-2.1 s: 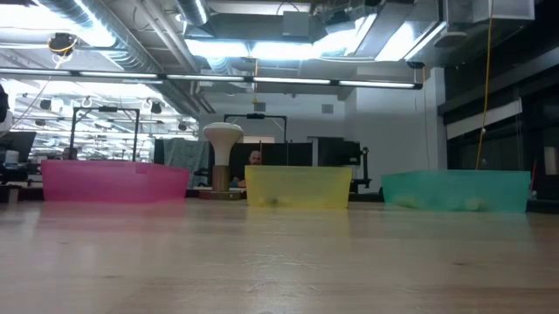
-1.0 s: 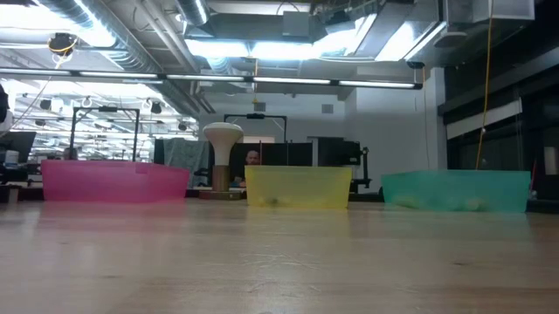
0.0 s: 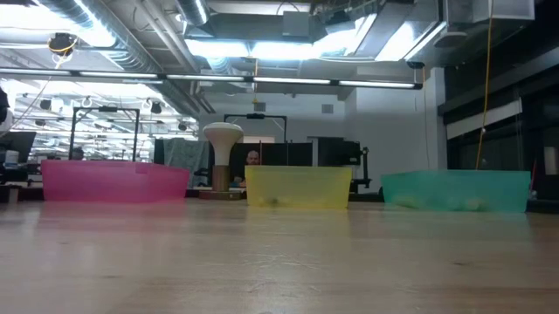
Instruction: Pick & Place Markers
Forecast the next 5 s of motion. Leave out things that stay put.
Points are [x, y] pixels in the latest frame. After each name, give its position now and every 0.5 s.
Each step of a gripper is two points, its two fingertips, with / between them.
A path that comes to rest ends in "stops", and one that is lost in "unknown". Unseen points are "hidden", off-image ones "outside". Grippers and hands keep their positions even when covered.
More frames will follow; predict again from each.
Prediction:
yellow marker: hidden hidden [178, 44] [164, 82] [149, 120] [138, 151] hidden hidden hidden hidden hidden
robot's left gripper: outside [229, 12]/[230, 11] [183, 49]/[184, 48] [160, 94]/[162, 94] [144, 133]/[146, 133] [138, 155]/[140, 155] [135, 156]/[142, 156] [140, 154]/[147, 153] [179, 124]/[185, 122] [226, 86]/[231, 82] [267, 36]/[270, 30]

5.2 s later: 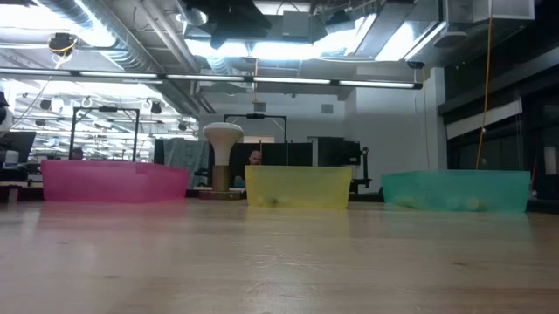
robot's right gripper: outside outside [378, 24]/[378, 24] [399, 82]/[400, 82] [411, 121]/[411, 121] [413, 159]/[413, 159] [415, 180]/[415, 180] [409, 187]/[409, 187] [410, 187]/[410, 187] [411, 197]/[411, 197] [408, 199]/[412, 200]

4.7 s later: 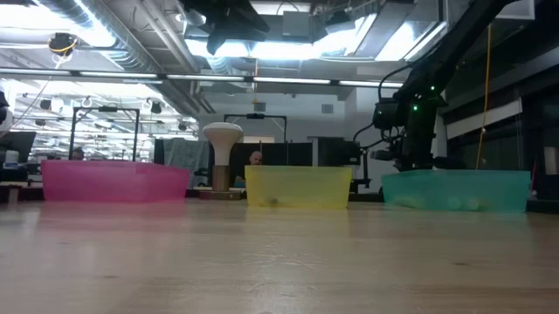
robot's right gripper: [409, 199]/[410, 199] [406, 199]/[414, 200] [408, 204]/[419, 205] [408, 204]/[419, 205] [411, 205]/[422, 206] [418, 207]/[429, 207] [424, 207]/[427, 207] [424, 207]/[427, 207] [425, 200]/[426, 200] [421, 190]/[421, 190] [424, 191]/[424, 191]

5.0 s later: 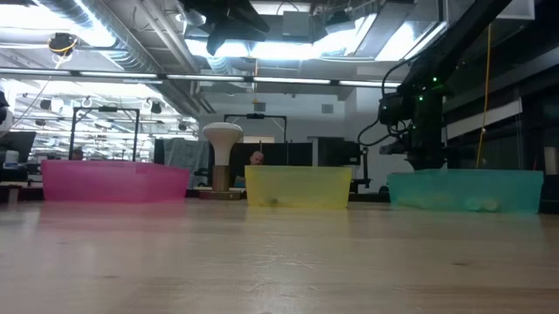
yellow marker: hidden [415, 166] [387, 113] [352, 27] hidden hidden hidden hidden hidden hidden hidden
robot's left gripper: [266, 38]/[269, 31] [266, 38]/[269, 31] [273, 24]/[276, 16] outside outside outside outside outside outside outside outside
robot's right gripper: [424, 191]/[424, 191] [417, 170]/[417, 170] [386, 117]/[386, 117] [354, 32]/[354, 32] outside outside outside outside outside outside outside

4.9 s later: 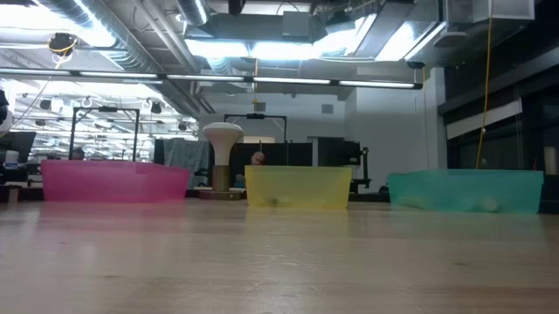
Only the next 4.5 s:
yellow marker: hidden hidden [200, 17] [173, 49] [153, 77] [136, 109] [125, 138] [121, 158] hidden hidden
robot's left gripper: outside outside [202, 42]/[204, 41] [177, 67]/[178, 67] [159, 87]/[161, 87] [135, 122]/[136, 122] [128, 153]/[129, 153] [121, 174]/[122, 174] [120, 179]/[122, 179] [121, 181]/[135, 179]

